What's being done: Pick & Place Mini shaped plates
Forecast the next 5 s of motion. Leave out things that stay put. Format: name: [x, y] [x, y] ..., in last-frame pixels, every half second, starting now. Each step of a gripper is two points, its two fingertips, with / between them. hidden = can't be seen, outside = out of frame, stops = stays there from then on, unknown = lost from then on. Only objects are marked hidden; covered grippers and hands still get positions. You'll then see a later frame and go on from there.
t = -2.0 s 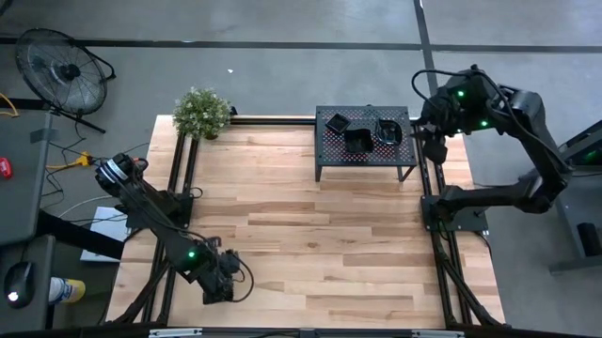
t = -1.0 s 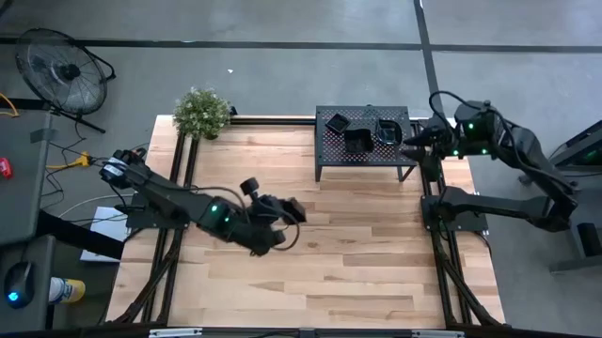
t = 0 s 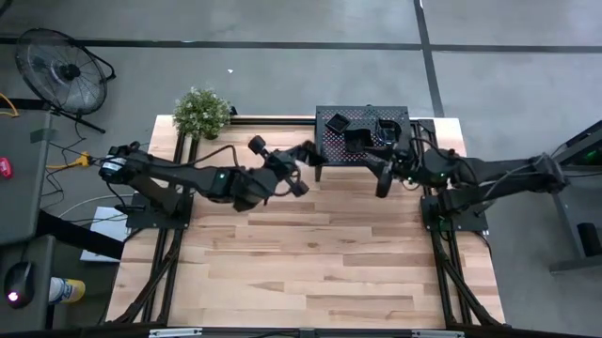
small black square plate: [311, 154] [314, 140] [317, 127] [322, 128] [325, 123] [326, 120] [326, 122] [326, 122] [325, 123] [325, 123] [320, 129]
robot's left gripper: [299, 145]/[299, 145] [301, 121]/[301, 121] [306, 119]/[306, 119] [309, 120]/[309, 120] [312, 115]/[312, 115] [313, 112]/[313, 112] [315, 113]/[315, 113] [316, 115]/[317, 115] [317, 115]/[322, 121] stops
robot's right gripper: [360, 158]/[364, 150] [337, 150]/[343, 142] [322, 139]/[329, 132] [324, 130]/[332, 125] [330, 130]/[337, 127] [332, 127]/[339, 124] [336, 126]/[339, 125] [335, 126]/[335, 126] [332, 129]/[332, 129] stops

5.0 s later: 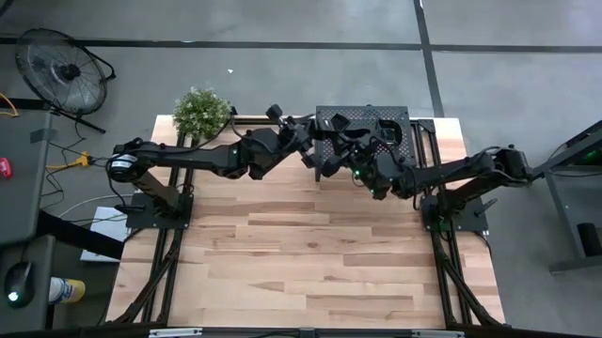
small black square plate: [320, 129] [335, 118] [349, 107] [364, 97] [379, 99] [364, 113] [359, 120] [357, 130] [357, 135] [358, 138] [358, 140]
robot's left gripper: [313, 113]/[319, 121] [309, 117]/[315, 124] [291, 114]/[297, 122] [257, 116]/[263, 124] [247, 124]/[251, 132] [233, 129]/[237, 136] [231, 134]/[235, 142] [232, 137]/[235, 145] [234, 142]/[236, 150] stops
robot's right gripper: [330, 130]/[330, 130] [334, 123]/[334, 123] [351, 111]/[351, 111] [378, 98]/[378, 98] [391, 95]/[391, 95] [376, 115]/[376, 115] [366, 123]/[366, 123] [367, 125]/[367, 125] [367, 135]/[367, 135] [366, 136]/[368, 136] [374, 130]/[377, 130]

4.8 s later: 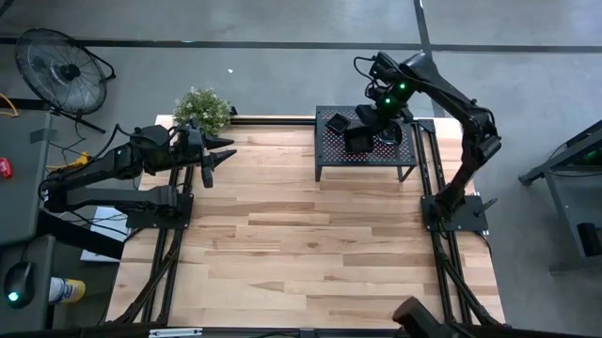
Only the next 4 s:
robot's left gripper: [234, 142]/[236, 150] [233, 141]/[235, 149] [215, 146]/[217, 153] [218, 159]/[220, 165] [224, 165]/[225, 170] [232, 167]/[233, 171] [237, 174]/[237, 177] stops
robot's right gripper: [368, 135]/[371, 135] [389, 119]/[392, 118] [394, 112]/[395, 112] [369, 143]/[369, 143] [386, 150]/[386, 150] [382, 163]/[382, 163] [378, 171]/[378, 171] [376, 176]/[376, 176] [376, 178]/[376, 178]

